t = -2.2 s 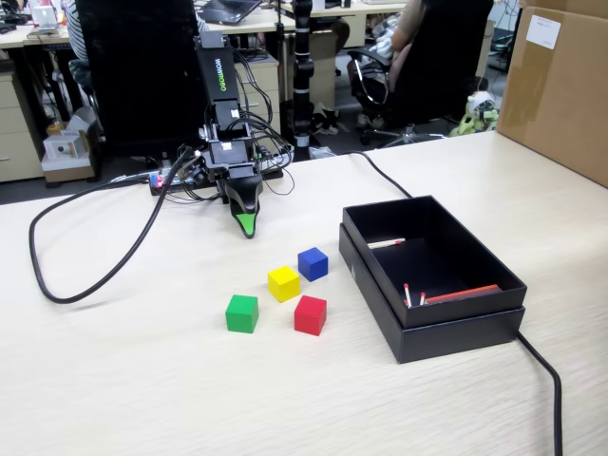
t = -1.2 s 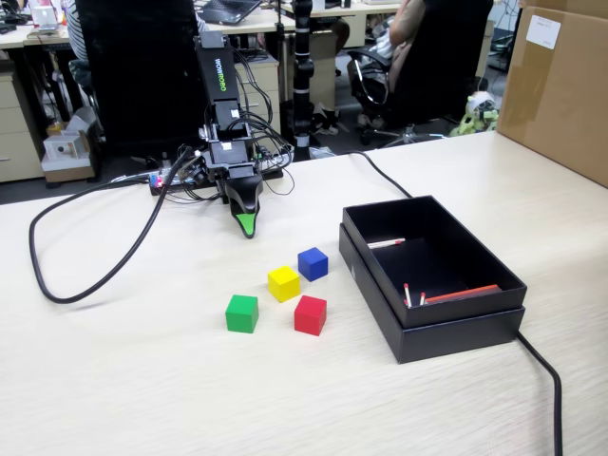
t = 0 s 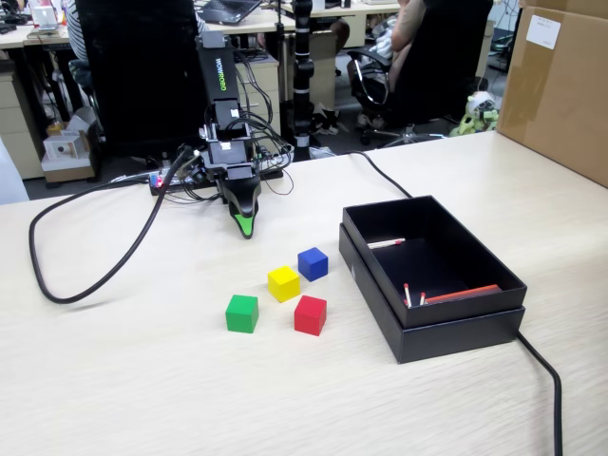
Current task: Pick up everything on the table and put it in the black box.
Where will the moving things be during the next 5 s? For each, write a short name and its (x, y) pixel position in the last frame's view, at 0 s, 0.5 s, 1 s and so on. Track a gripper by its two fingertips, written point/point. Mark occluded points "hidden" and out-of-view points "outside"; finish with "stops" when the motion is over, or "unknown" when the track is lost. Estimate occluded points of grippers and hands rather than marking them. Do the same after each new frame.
green cube: (242, 313) (242, 313) (242, 313) (242, 313) (252, 289) (313, 213) (392, 226) (396, 239) (400, 252) (404, 262) (404, 262)
black robot gripper: (247, 237)/(248, 217) (246, 259)/(249, 254) (244, 280)/(251, 292) (243, 299)/(251, 323) (252, 289)/(258, 305) (312, 213)/(329, 225) (380, 221)/(406, 228) (340, 228)/(367, 240) (301, 235)/(328, 252) (271, 249)/(297, 268) (278, 272)/(297, 289)

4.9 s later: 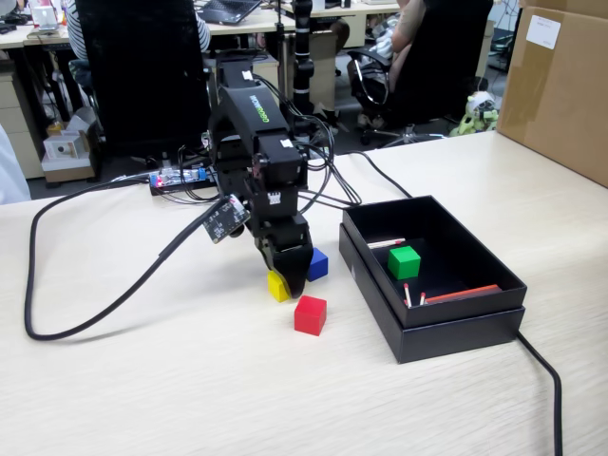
yellow cube: (283, 283) (289, 239) (330, 241) (370, 243) (403, 245) stops
blue cube: (313, 264) (313, 264) (313, 264) (313, 264) (313, 264) (313, 264) (313, 264) (343, 248) (373, 232) (397, 219) hidden
black robot gripper: (276, 280)/(295, 297) (286, 238)/(301, 254) (324, 225)/(348, 231) (363, 211)/(394, 209) (377, 202)/(413, 197) (295, 212)/(323, 225) (302, 250)/(330, 275) (333, 237)/(359, 256) (365, 223)/(388, 238) (383, 218)/(405, 230) (353, 246)/(375, 262)

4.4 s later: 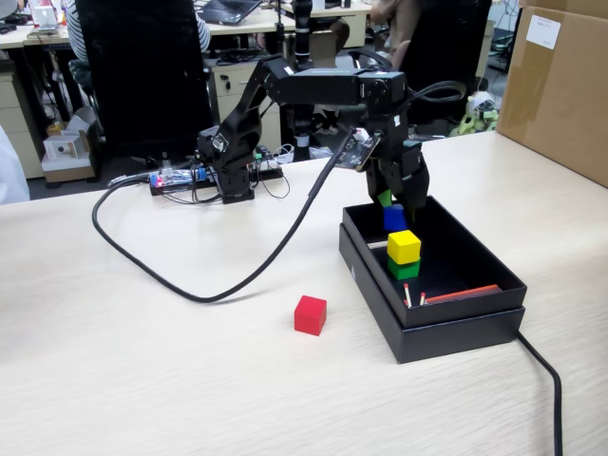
red cube: (311, 315) (311, 315) (311, 315) (311, 315) (310, 305) (368, 222) (406, 188) (405, 218) (404, 230) stops
black robot gripper: (389, 213)/(411, 223) (359, 240)/(381, 256) (328, 268)/(350, 288) (297, 295)/(319, 321) (303, 297)/(319, 314) (359, 222)/(380, 227) (393, 175)/(425, 172) (391, 182)/(432, 175) (350, 190)/(383, 180) (285, 199)/(297, 188) (258, 210)/(263, 195)

